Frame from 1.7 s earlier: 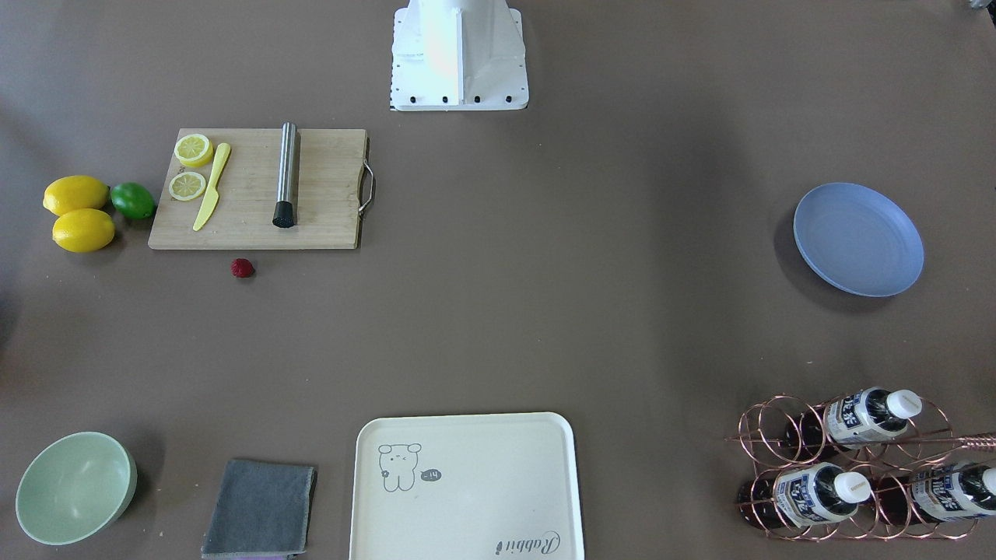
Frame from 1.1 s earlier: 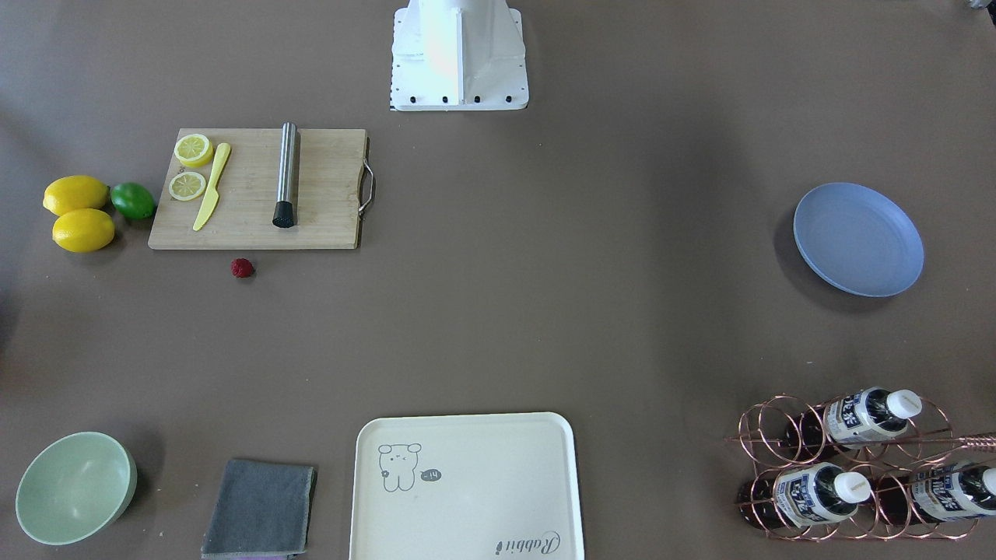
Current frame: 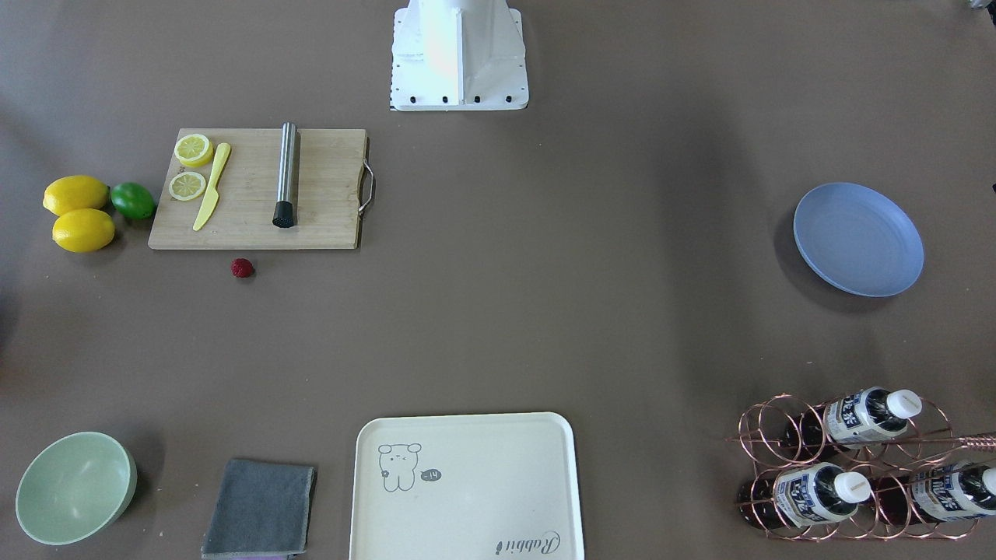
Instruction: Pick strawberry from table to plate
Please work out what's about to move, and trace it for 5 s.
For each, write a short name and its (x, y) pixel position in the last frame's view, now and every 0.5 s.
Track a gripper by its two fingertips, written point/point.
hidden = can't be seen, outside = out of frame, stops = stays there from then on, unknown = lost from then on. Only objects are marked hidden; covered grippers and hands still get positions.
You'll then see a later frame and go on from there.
blue plate: (859, 240) (859, 240) (859, 240) (859, 240) (859, 240) (859, 240) (859, 240) (859, 240) (853, 240) (843, 242) (811, 243)
robot's left gripper: outside outside outside outside outside/(993, 208) outside/(960, 237) (974, 254)/(924, 246) (946, 258)/(900, 251) (924, 258)/(908, 255) (912, 256)/(907, 255) (892, 243)/(890, 242)

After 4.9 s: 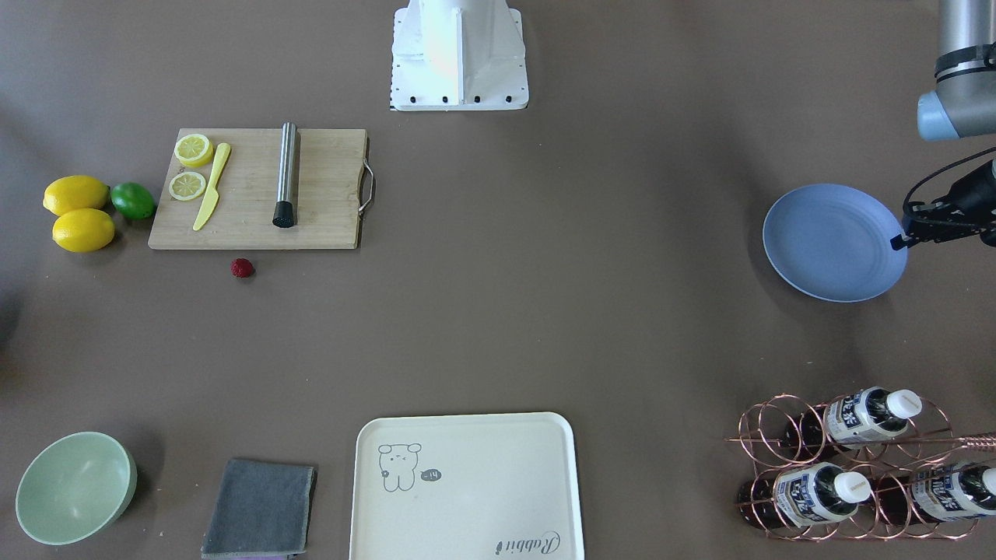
blue plate: (836, 243) (749, 245) (663, 247) (592, 247) (542, 241) (492, 236) (469, 235) stops
red strawberry: (243, 268) (243, 268) (243, 268) (243, 268) (243, 268) (243, 268) (243, 268) (243, 268) (279, 255) (322, 241) (364, 227)
robot's left gripper: (896, 247)/(894, 246) (854, 234)/(852, 234) (738, 232)/(736, 232) (626, 233)/(624, 233) (557, 221)/(555, 221) (534, 219)/(532, 219) (532, 219)/(530, 219) (532, 218)/(528, 218) (550, 214)/(513, 215) (596, 218)/(548, 220) (714, 243)/(662, 242)
robot's right gripper: outside outside (69, 234)/(6, 251) (177, 250)/(114, 262) (247, 256)/(189, 266) (260, 260)/(204, 269) (266, 260)/(215, 269) (261, 270)/(232, 275) (256, 265)/(237, 269) (291, 251)/(271, 255) (380, 232)/(360, 235)

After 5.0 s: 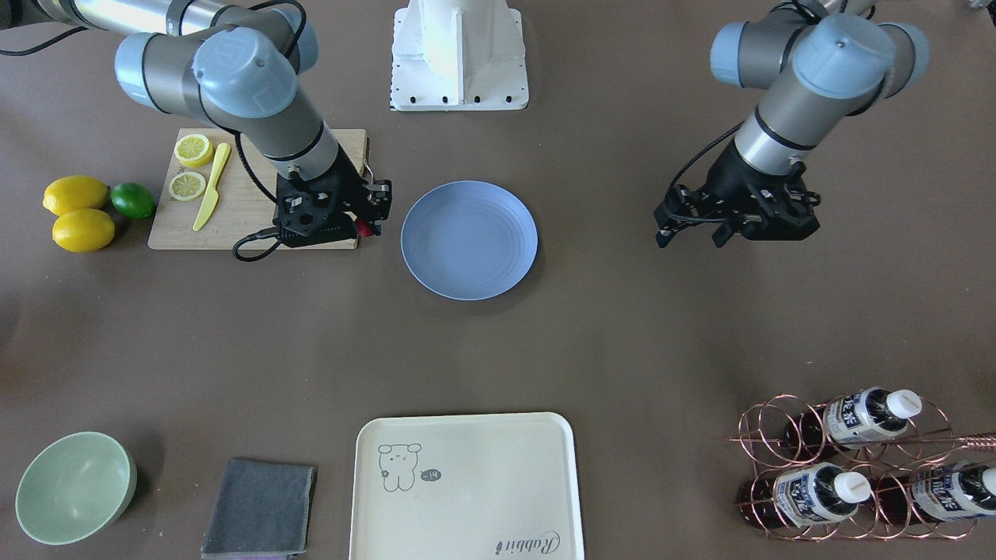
red strawberry: (364, 227) (412, 231) (461, 235) stops
robot's left gripper: (714, 243)/(662, 242) (818, 252)/(762, 249) (850, 250)/(794, 246) (852, 250)/(796, 246) (852, 250)/(796, 247) (854, 250)/(798, 247) (894, 251)/(835, 247) outside/(951, 232) outside outside outside
robot's right gripper: (380, 232)/(360, 235) (447, 231)/(428, 233) (474, 241)/(455, 242) (479, 243)/(461, 245) (479, 244)/(457, 246) (496, 240)/(445, 245) (333, 255)/(268, 261) (10, 269)/outside outside outside outside

